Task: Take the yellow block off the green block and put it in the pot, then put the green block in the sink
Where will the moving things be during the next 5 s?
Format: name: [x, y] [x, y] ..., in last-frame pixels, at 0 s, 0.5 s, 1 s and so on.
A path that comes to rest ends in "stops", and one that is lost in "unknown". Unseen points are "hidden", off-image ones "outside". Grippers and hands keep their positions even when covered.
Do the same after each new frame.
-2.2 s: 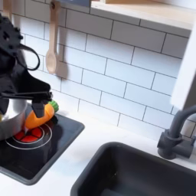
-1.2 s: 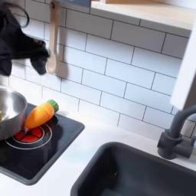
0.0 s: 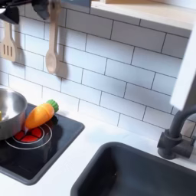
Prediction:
white cabinet door: [187, 75] [187, 75] [187, 75] [187, 75] [187, 75] [187, 75] [187, 75] [187, 76] [188, 81] [188, 83] [189, 84]
gripper: [25, 6] outside outside outside outside outside outside outside [27, 11] [28, 56] [31, 83]

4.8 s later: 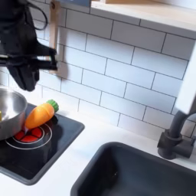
gripper: [29, 73] [29, 99] [20, 123] [8, 134] [2, 139] [2, 142] [3, 146] [2, 166] [3, 177] outside outside

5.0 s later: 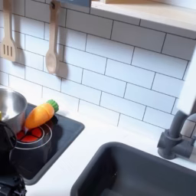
gripper: outside outside outside outside outside [8, 170] [21, 134] [23, 101] [28, 76] [34, 53] [33, 33]

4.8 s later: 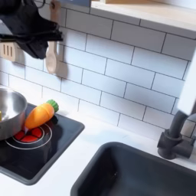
white cabinet door: [189, 85] [189, 85] [189, 85] [189, 85] [189, 85] [189, 85] [189, 85] [189, 85] [189, 86] [190, 90] [190, 92]
gripper: [35, 42] [27, 21] [23, 6] outside outside outside outside outside outside outside [23, 23]

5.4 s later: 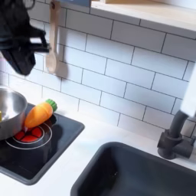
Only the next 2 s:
gripper: [25, 58] [27, 96] [26, 122] [19, 138] [16, 140]

